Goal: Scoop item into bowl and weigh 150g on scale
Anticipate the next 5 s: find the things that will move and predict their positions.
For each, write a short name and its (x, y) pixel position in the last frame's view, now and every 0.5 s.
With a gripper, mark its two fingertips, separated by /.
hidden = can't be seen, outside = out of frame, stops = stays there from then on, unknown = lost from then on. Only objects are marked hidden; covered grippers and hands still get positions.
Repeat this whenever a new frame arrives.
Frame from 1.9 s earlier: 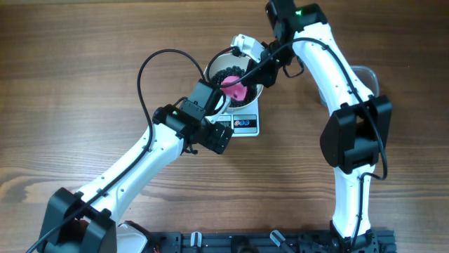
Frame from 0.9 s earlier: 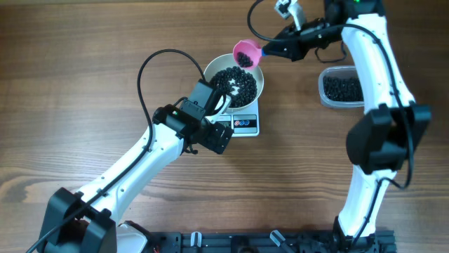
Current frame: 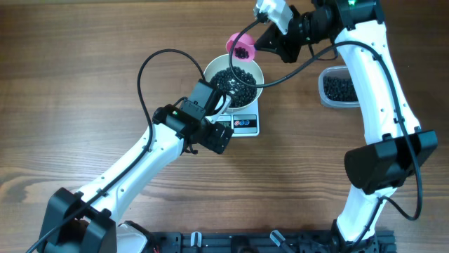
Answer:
pink scoop with blue handle: (250, 46) (251, 43) (252, 41) (252, 40) (256, 36) (262, 30) (347, 45) (347, 86) (349, 83) stops
robot's right gripper: (257, 46)/(257, 45) (257, 41)/(258, 41) (257, 41)/(258, 40) (256, 41)/(257, 40) (258, 39)/(258, 38) (274, 28)/(274, 28) (358, 47)/(358, 47) (352, 86)/(352, 86) (357, 71)/(363, 74) (375, 26)/(382, 28) (339, 48)/(348, 59)

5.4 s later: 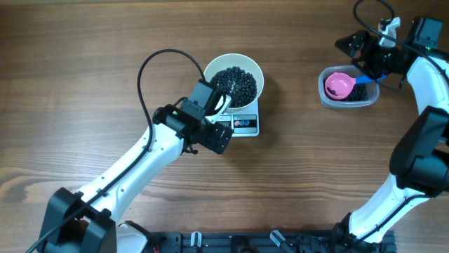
robot's right gripper: (336, 44)/(352, 61) (336, 44)/(352, 61) (336, 44)/(352, 61) (336, 44)/(352, 61) (336, 44)/(352, 61) (336, 44)/(352, 61) (336, 44)/(352, 61) (380, 12)/(410, 29) (395, 19)/(437, 31) (349, 62)/(393, 53) (345, 97)/(391, 92)

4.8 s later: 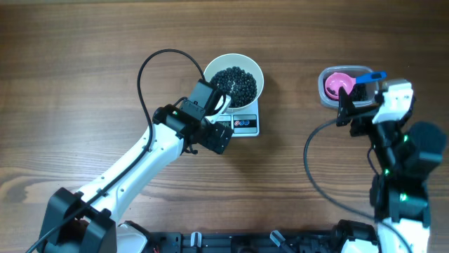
robot's right gripper: (342, 90)/(386, 84) (346, 102)/(393, 96) (345, 120)/(392, 117) (327, 130)/(365, 129) (326, 131)/(367, 128) stops

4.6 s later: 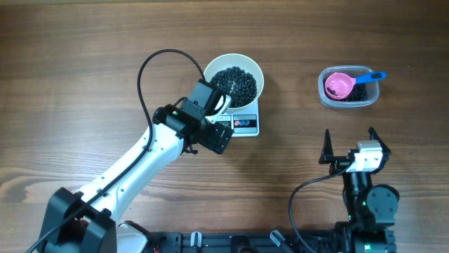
robot's left gripper: (196, 120)/(225, 137) (196, 120)/(225, 137) (196, 120)/(225, 137) (196, 120)/(225, 137) (183, 119)/(216, 139) (132, 99)/(174, 109) (97, 120)/(143, 128) (95, 127)/(138, 137) (98, 125)/(140, 136) (127, 128)/(161, 130) (130, 135)/(163, 134)

